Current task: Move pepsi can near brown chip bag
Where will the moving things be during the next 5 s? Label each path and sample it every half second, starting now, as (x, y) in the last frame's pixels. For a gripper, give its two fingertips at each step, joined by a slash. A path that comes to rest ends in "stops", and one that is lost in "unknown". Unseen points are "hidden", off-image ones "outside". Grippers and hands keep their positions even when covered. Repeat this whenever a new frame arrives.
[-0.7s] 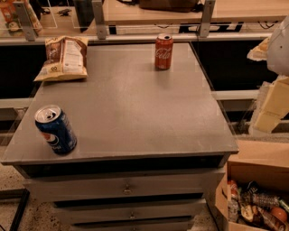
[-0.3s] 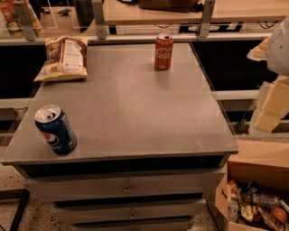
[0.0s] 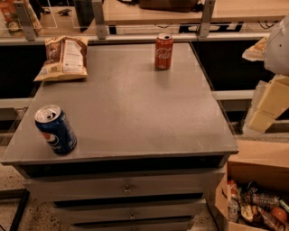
robot gripper: (250, 133)/(244, 55) (220, 125)/(219, 52) (195, 123)/(197, 53) (172, 126)/(177, 56) (149, 128)/(158, 60) (124, 137)/(135, 65) (98, 147)/(108, 73) (76, 156)/(84, 81) (61, 161)/(69, 87) (52, 162)/(61, 92) (43, 156)/(54, 101)

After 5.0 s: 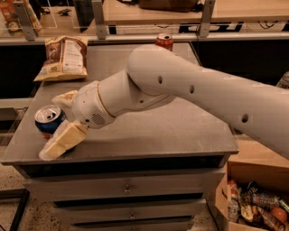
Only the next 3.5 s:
blue Pepsi can: (56, 130) (56, 130) (56, 126) (58, 118) (57, 98) (56, 81) (55, 74) (53, 74)
robot gripper: (43, 156)/(54, 101) (42, 143)/(52, 106) (42, 134)/(53, 104) (44, 123)/(55, 96) (44, 103)/(56, 77) (42, 84)/(56, 61) (40, 77)/(53, 56) (39, 76)/(52, 57)

